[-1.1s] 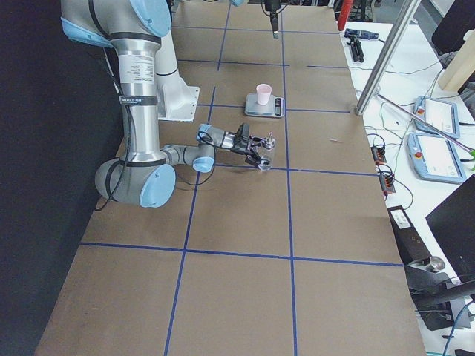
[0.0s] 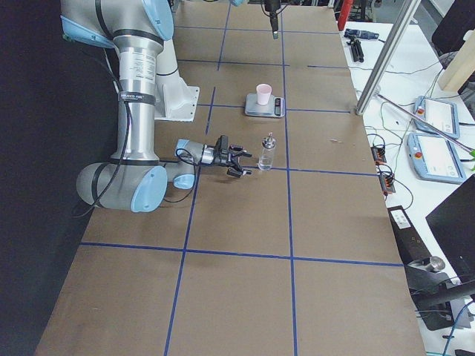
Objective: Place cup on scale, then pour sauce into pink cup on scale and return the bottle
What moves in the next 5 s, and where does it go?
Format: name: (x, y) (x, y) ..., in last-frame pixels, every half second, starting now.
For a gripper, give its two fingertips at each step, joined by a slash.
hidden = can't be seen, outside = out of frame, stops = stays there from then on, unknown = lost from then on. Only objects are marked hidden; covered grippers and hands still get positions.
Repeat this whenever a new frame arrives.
robot's left gripper: (275, 37)/(276, 41) (275, 38)/(276, 41) (270, 43)/(271, 47) (267, 48)/(268, 52) (277, 38)/(277, 43) (287, 24)/(285, 30) (292, 8)/(290, 14) outside outside outside outside/(280, 3)
robot's right gripper: (252, 157)/(252, 173) (248, 169)/(248, 186) (246, 179)/(247, 197) (262, 186)/(262, 205) (282, 181)/(283, 200) (300, 189)/(304, 208) (306, 195)/(309, 218) (290, 209)/(296, 233) (287, 212)/(296, 237) (280, 198)/(287, 223) (271, 200)/(277, 225)

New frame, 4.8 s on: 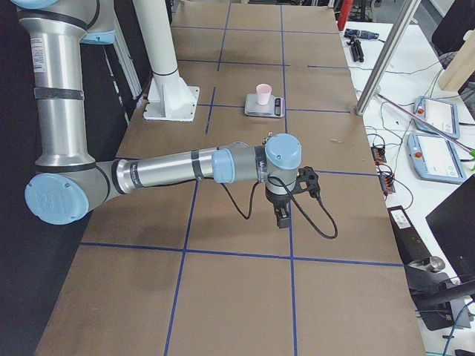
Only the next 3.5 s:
robot's right gripper: (274, 199)/(281, 224) (270, 200)/(276, 225) (269, 196)/(275, 220) (263, 196)/(270, 219) (262, 198)/(268, 221) (262, 200)/(268, 224) (262, 201)/(267, 225) (255, 207)/(260, 231)

